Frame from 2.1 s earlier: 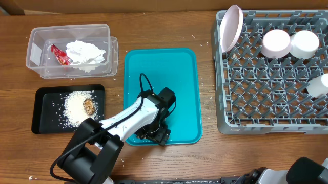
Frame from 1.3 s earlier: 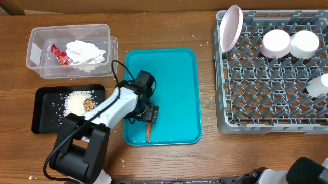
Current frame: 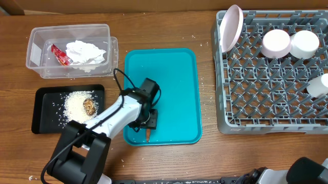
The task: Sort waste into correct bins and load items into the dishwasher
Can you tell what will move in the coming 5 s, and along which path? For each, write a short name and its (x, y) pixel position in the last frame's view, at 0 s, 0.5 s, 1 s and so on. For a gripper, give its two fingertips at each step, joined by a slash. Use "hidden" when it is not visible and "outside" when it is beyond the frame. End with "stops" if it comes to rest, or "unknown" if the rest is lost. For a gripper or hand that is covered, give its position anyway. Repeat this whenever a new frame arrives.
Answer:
orange carrot: (148, 129) (147, 128) (145, 122) hidden hidden (71, 101) stops
robot's left gripper: (140, 125)/(153, 126) (143, 128)/(151, 128) (142, 124)/(145, 124) (124, 107)/(127, 106) (79, 101)/(83, 99) (66, 102)/(73, 96) (69, 103)/(75, 97) (79, 114)/(90, 104) (83, 132)/(103, 114) (90, 130)/(113, 117) (106, 101)/(131, 104)

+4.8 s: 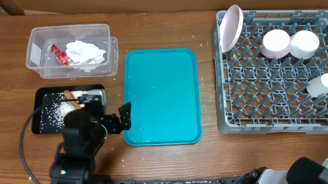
robot's left gripper: (104, 103)/(129, 103) (104, 103)/(129, 106) (97, 109)/(122, 109) (90, 109)/(117, 107) stops
robot's right gripper: outside outside outside outside outside outside outside (321, 63)/outside (294, 54)/(324, 74) (245, 77)/(268, 83) (238, 97)/(262, 97)

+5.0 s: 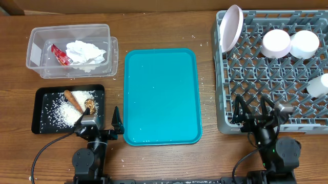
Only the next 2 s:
robot's right gripper: (238, 97)/(262, 97) (235, 103)/(259, 101) stops

